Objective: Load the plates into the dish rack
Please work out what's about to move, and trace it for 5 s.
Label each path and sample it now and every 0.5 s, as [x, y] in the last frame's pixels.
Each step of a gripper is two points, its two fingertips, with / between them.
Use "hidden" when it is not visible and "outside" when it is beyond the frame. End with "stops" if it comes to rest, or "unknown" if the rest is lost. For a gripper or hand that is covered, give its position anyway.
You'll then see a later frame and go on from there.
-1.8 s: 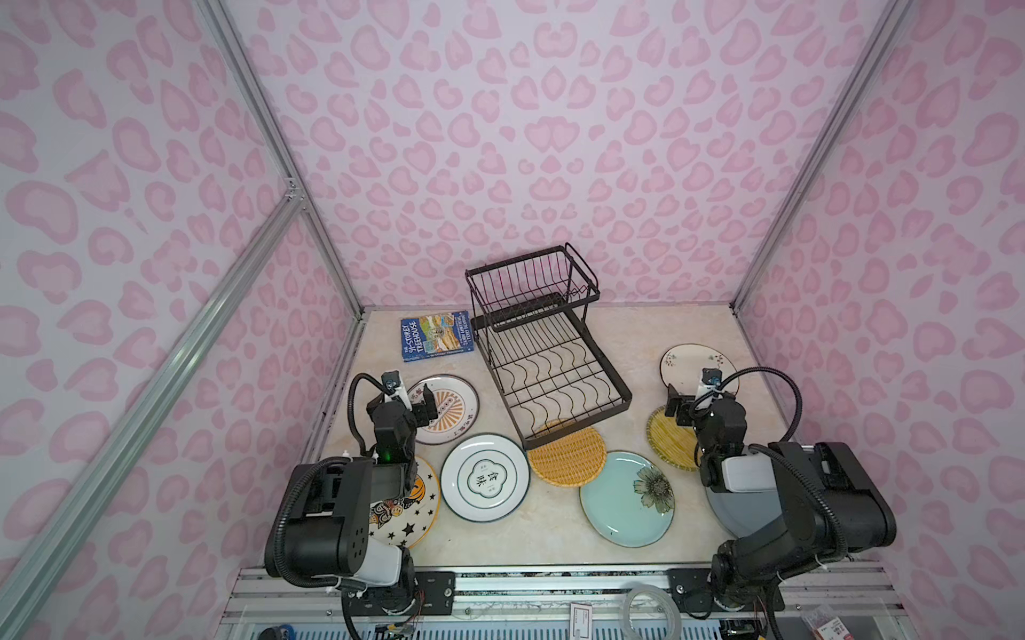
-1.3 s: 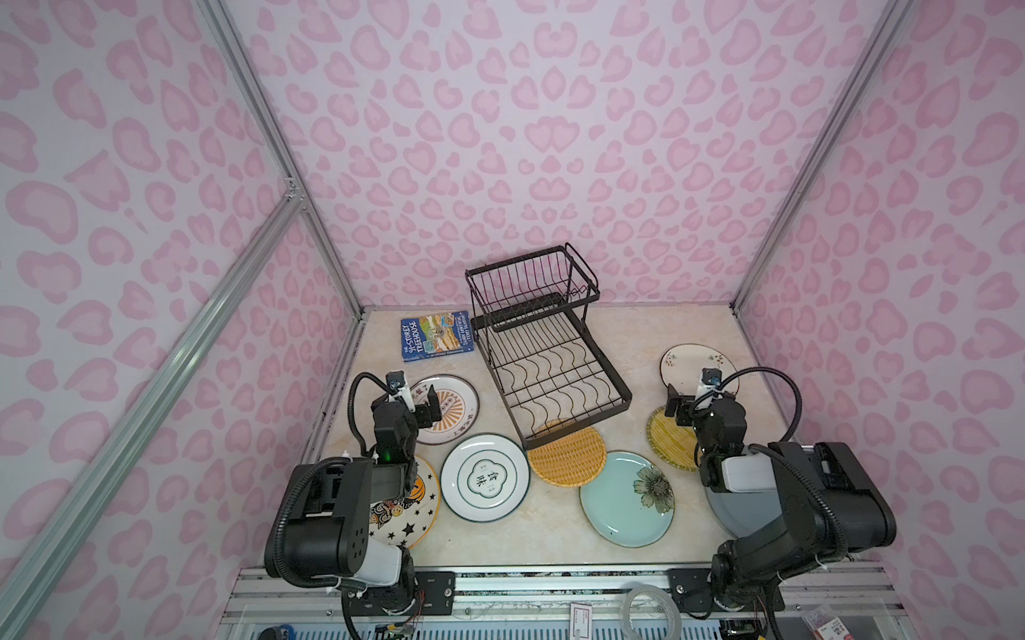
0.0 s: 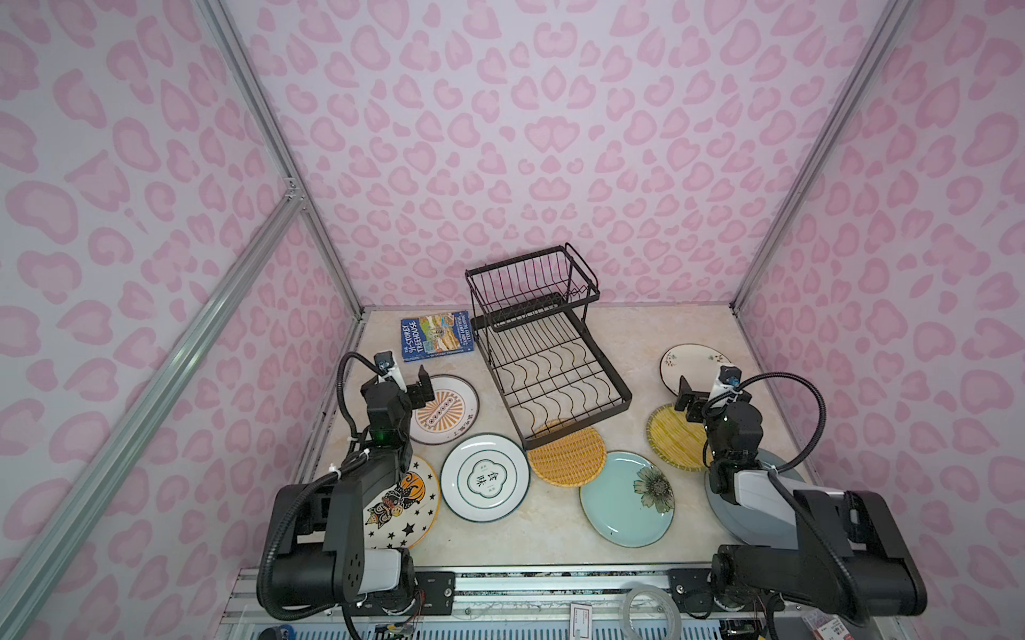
cream floral plate: [700, 374] [700, 374] [700, 374] [700, 374] [700, 374] [698, 373] [690, 368] [693, 360] [671, 345] [628, 342] [620, 352]
robot's left gripper: [382, 376]/[423, 369] [367, 380]/[402, 356] [424, 389]/[450, 374] [484, 403]/[508, 400] [490, 403]/[512, 403] [489, 402]/[511, 403] [483, 398]/[507, 401] [472, 397]/[500, 396] [487, 394]/[512, 385] [559, 375]/[581, 364] [575, 365]/[593, 353]
robot's right gripper: [682, 378]/[725, 382] [740, 356]/[772, 386] [749, 354]/[768, 389] [737, 371]/[754, 400] [725, 374]/[738, 401] [721, 373]/[729, 391] [717, 387]/[717, 388] [721, 386]/[721, 387] [702, 363]/[702, 365] [661, 362]/[661, 363] [653, 370]/[653, 372]

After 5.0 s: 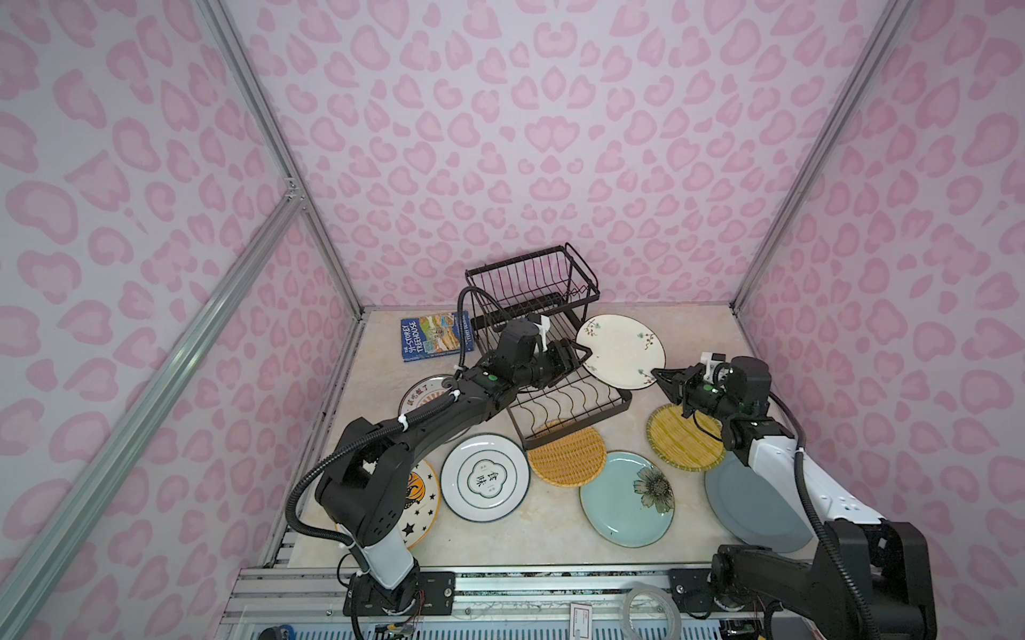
cream floral plate: [620, 352] [612, 360] [604, 368] [596, 376] [530, 370] [482, 301] hidden hidden [492, 251] [487, 261] [482, 266]
robot's left gripper: [575, 365]/[593, 353] [584, 361]/[593, 353] [588, 361]/[590, 359] [565, 380]/[567, 377] [496, 374]/[499, 372] [452, 309]/[457, 307] [470, 249]/[475, 247] [484, 249]/[489, 248] [495, 254]/[499, 253] [487, 255]/[491, 254] [486, 257]/[490, 256]
robot's right gripper: [653, 370]/[653, 372] [651, 373]/[651, 375] [649, 376]/[649, 377] [653, 349]/[661, 369] [641, 350]/[662, 368] [611, 364]/[641, 377] [608, 380]/[638, 390] [608, 394]/[637, 403] stops

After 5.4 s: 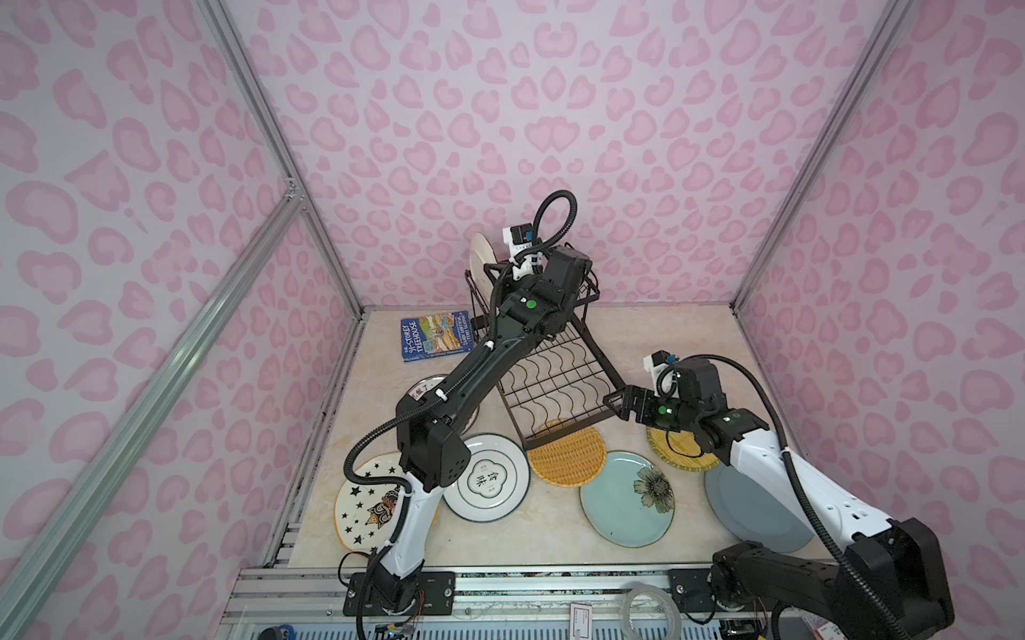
cream floral plate: [484, 275] [484, 277] [484, 278] [484, 278] [484, 278] [484, 278] [484, 278] [497, 274] [510, 266] stops
robot's left gripper: [487, 265]/[490, 264] [484, 271]/[490, 269] [480, 272]/[494, 267] [458, 262]/[502, 248] [412, 283]/[464, 269] [416, 398]/[460, 389] [458, 423]/[494, 411] [469, 418]/[502, 405] [468, 415]/[502, 402] stops
robot's right gripper: [604, 400]/[632, 408] [604, 399]/[632, 407] [605, 397]/[634, 405] [606, 390]/[637, 397] [602, 374]/[636, 378] [596, 362]/[616, 360] [606, 373]/[612, 372] [614, 377]/[616, 377] [624, 382]/[625, 382] [615, 383]/[617, 384] [613, 367]/[629, 370]

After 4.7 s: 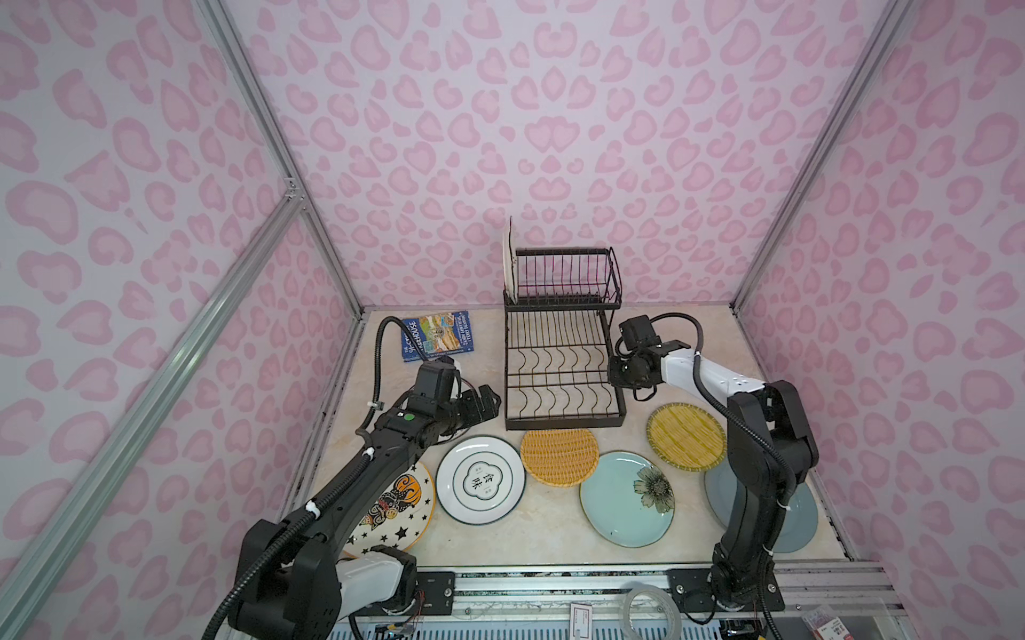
orange woven plate: [561, 453] [561, 453] [561, 453] [561, 453] [561, 453] [561, 453] [557, 459] [554, 464] [556, 467] [560, 453] [568, 417]
robot's left gripper: [466, 413]/[500, 400] [462, 409]/[497, 398] [474, 411]/[506, 410] [475, 417]/[506, 422] [477, 418]/[507, 424] [477, 418]/[507, 424] [474, 417]/[505, 422] [472, 416]/[504, 422] [473, 419]/[504, 421] [475, 418]/[506, 418] [480, 415]/[509, 410]
robot's right gripper: [611, 378]/[621, 379] [618, 366]/[638, 369] [591, 433]/[614, 433] [581, 440]/[599, 440] [580, 443]/[598, 443] [578, 442]/[589, 442] [581, 443]/[583, 443] [581, 451]/[583, 451] [584, 450]/[586, 451] [587, 435]/[588, 435] [598, 399]/[599, 400]

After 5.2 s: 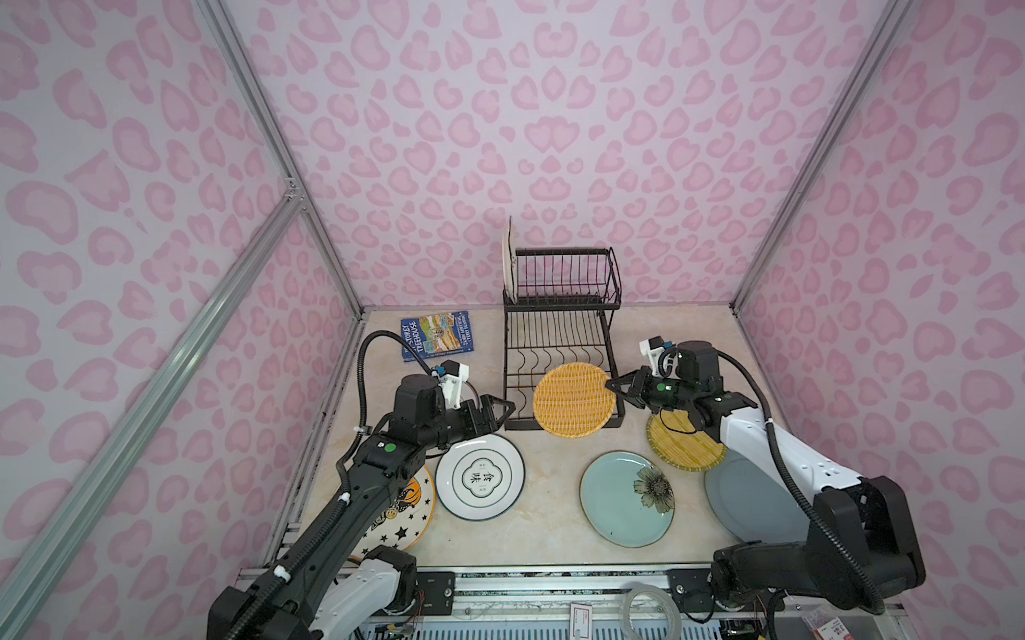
orange woven plate: [573, 400] [575, 374] [578, 371] [578, 373] [561, 334] [555, 259] [551, 232] [541, 243] [532, 252] [528, 258] [527, 265]
robot's left gripper: [488, 416]/[515, 407] [533, 417]/[551, 402] [549, 396]/[555, 387] [553, 391]/[554, 389] [528, 370]/[530, 369] [532, 269]/[536, 268] [534, 248]/[538, 249] [529, 253]/[532, 254] [526, 261]/[529, 261] [523, 264]/[526, 264] [524, 271]/[528, 271]
robot's right gripper: [606, 384]/[607, 385] [612, 364]/[613, 365] [615, 362]/[615, 363] [614, 360]/[616, 365] [623, 341]/[643, 362] [610, 370]/[636, 383] [601, 388]/[629, 396] [595, 395]/[623, 400] stops

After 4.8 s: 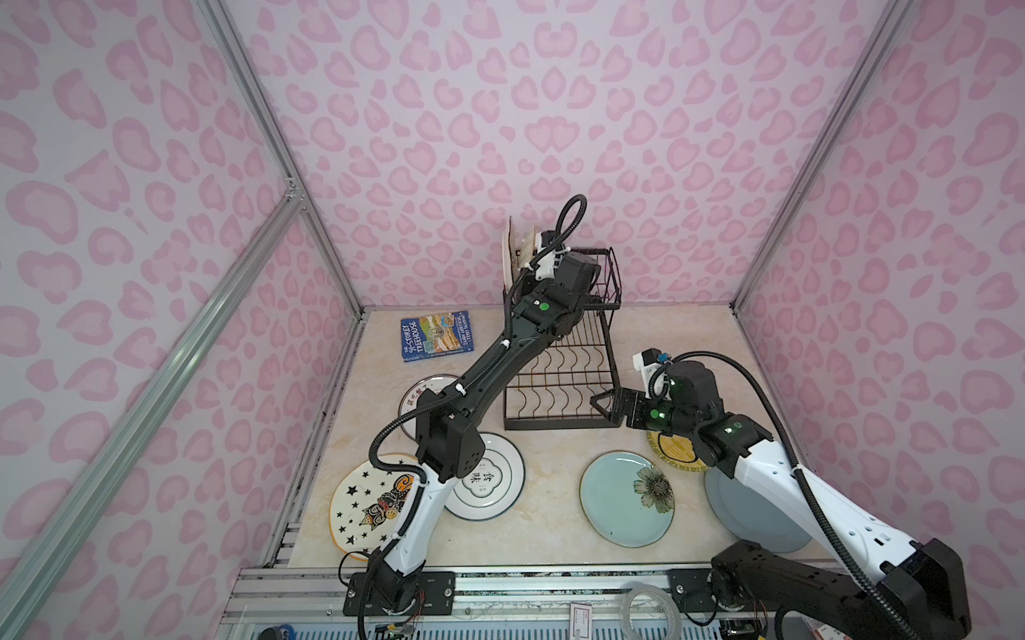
robot's left gripper: [524, 270]/[527, 270] [522, 272]/[531, 271] [522, 274]/[535, 274] [522, 276]/[539, 275] [524, 275]/[541, 276] [529, 278]/[547, 281] [474, 242]/[500, 241] [446, 328]/[481, 329] [460, 418]/[502, 422] [447, 457]/[485, 451] [447, 459]/[483, 449]
robot's right gripper: [591, 400]/[620, 405] [591, 401]/[620, 406] [592, 402]/[621, 407] [593, 403]/[621, 408] [588, 406]/[616, 410] [581, 410]/[610, 414] [571, 411]/[600, 413] [556, 426]/[586, 427] [527, 459]/[555, 456] [506, 463]/[528, 463] [505, 465]/[518, 466]

